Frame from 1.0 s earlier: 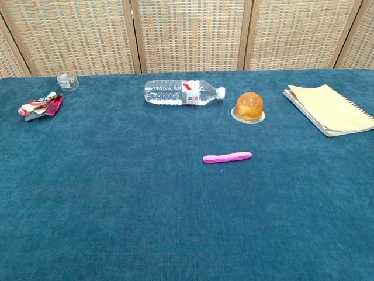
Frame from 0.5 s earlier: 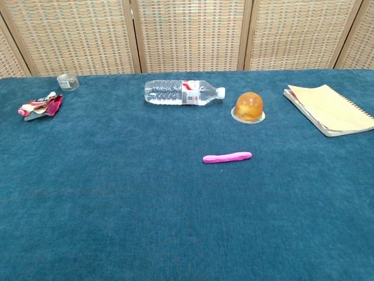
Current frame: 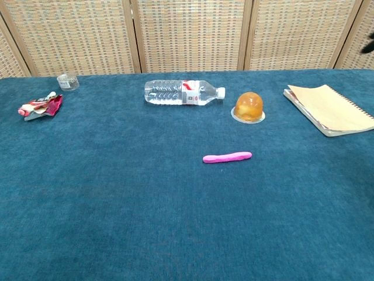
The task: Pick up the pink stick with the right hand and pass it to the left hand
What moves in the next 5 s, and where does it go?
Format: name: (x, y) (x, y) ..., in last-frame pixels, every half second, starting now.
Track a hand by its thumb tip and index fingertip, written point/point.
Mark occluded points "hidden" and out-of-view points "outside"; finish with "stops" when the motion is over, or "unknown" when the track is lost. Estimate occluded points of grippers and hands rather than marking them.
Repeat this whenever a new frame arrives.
pink stick: (227, 157) (227, 157) (227, 157) (227, 157) (227, 157) (228, 159) (229, 156) (217, 137) (198, 115) (189, 112) (190, 111)
left robot hand: outside outside outside outside outside outside outside outside (5, 104)/(39, 22) (102, 105)/(136, 62) (154, 114)/(175, 86)
right robot hand: (373, 79)/(362, 52) (286, 121)/(269, 98) (254, 147)/(243, 133) (243, 159)/(233, 147) (235, 165)/(227, 153) (231, 164)/(227, 156) (232, 159)/(228, 152) (220, 140)/(217, 133) (200, 119)/(200, 112) (190, 115)/(191, 108) (191, 115)/(192, 107)

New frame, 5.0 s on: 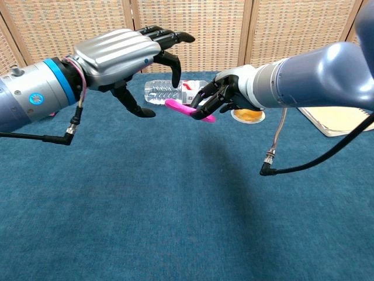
pink stick: (190, 111) (192, 113) (193, 114) (197, 113) (198, 113) (199, 112) (201, 113) (203, 113) (203, 111) (202, 109) (205, 106)
left robot hand: (154, 114)/(175, 86) (173, 115)/(187, 96) (181, 121)/(193, 105) (185, 119)/(194, 105) (188, 117)/(194, 106) (191, 114)/(195, 105) (194, 114)/(198, 106) (197, 114)/(201, 106) (197, 112)/(201, 105) (195, 108)/(197, 102) (195, 104)/(196, 97)
right robot hand: (191, 115)/(192, 107) (193, 117)/(194, 109) (194, 117)/(196, 110) (199, 115)/(200, 108) (200, 115)/(201, 108) (200, 116)/(201, 109) (201, 117)/(202, 109) (203, 116)/(205, 109) (203, 115)/(205, 108) (205, 114)/(206, 107) (209, 112)/(210, 105)

